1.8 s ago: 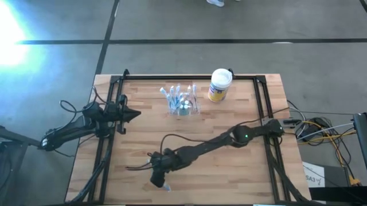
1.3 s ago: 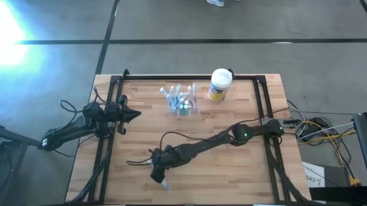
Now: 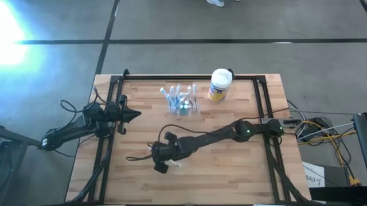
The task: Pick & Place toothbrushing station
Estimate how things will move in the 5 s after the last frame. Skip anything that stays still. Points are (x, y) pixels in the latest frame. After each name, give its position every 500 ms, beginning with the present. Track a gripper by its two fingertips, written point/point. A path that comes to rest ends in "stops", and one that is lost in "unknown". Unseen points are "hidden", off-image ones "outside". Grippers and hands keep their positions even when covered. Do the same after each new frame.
blue and white toothbrush: (165, 156) (164, 143) (164, 140) (165, 125) (163, 121) (163, 120) (163, 119) (163, 118) (160, 118) (149, 120) (135, 118)
robot's left gripper: (140, 113)/(140, 114) (140, 114)/(140, 115) (145, 117)/(143, 125) (148, 117)/(146, 127) (153, 112)/(151, 122) (161, 111)/(159, 122) (167, 113)/(164, 124) (167, 116)/(166, 122) (166, 120)/(166, 121) (154, 121)/(153, 122) (141, 118)/(141, 119)
robot's right gripper: (158, 152)/(158, 152) (159, 136)/(159, 136) (157, 132)/(157, 132) (163, 121)/(163, 121) (162, 116)/(162, 116) (162, 115)/(162, 115) (162, 114)/(162, 114) (162, 114)/(162, 114) (164, 117)/(164, 116) (184, 123)/(184, 120) (215, 118)/(215, 118)

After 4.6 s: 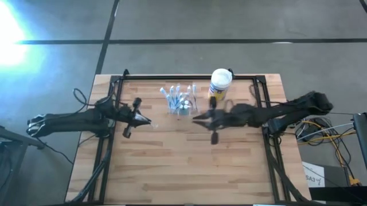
blue and white toothbrush: (146, 120) (132, 117) (131, 117) (131, 117) (134, 114) (147, 109) (160, 103) (169, 100) stops
robot's left gripper: (150, 121)/(150, 122) (140, 118)/(140, 119) (139, 117)/(139, 118) (139, 117)/(138, 118) (141, 115)/(141, 116) (159, 109)/(159, 110) (173, 99)/(173, 100) (176, 98)/(176, 99) (177, 99)/(177, 99) (177, 100)/(177, 101) (177, 101)/(177, 104)
robot's right gripper: (192, 122)/(191, 120) (219, 117)/(219, 116) (232, 111)/(232, 111) (240, 109)/(240, 109) stops

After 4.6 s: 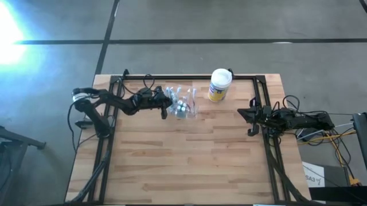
robot's left gripper: (177, 101)/(177, 101) (177, 100)/(177, 104) (174, 95)/(175, 101) (157, 99)/(157, 103) (152, 106)/(152, 106) (152, 108)/(152, 108) (154, 108)/(154, 108) (158, 108)/(158, 108) (164, 107)/(165, 107) (166, 108)/(166, 108) (168, 110)/(168, 110)
robot's right gripper: (237, 110)/(237, 110) (237, 110)/(237, 110) (237, 110)/(237, 110) (237, 110)/(237, 110) (241, 103)/(241, 103) (209, 106)/(209, 106) (191, 129)/(191, 129) (194, 125)/(194, 125) (195, 122)/(195, 122) (195, 117)/(195, 117) (195, 114)/(195, 114)

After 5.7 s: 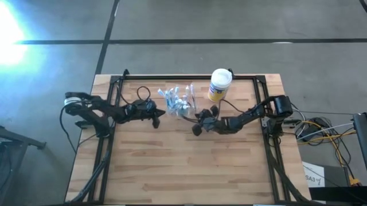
robot's left gripper: (167, 111)/(167, 112) (161, 119)/(161, 119) (157, 111)/(157, 111) (155, 105)/(155, 105) (153, 106)/(153, 106) (147, 108)/(147, 108) (138, 112)/(138, 112) (136, 116)/(136, 116) (139, 121)/(139, 121) (143, 122)/(143, 122) (144, 122)/(144, 122)
robot's right gripper: (194, 115)/(195, 115) (191, 133)/(191, 133) (204, 123)/(204, 123) (217, 118)/(217, 118) (229, 116)/(229, 116) (237, 113)/(237, 113) (240, 111)/(240, 111) (240, 111)/(240, 111) (239, 111)/(239, 111) (237, 113)/(237, 113) (233, 113)/(233, 113)

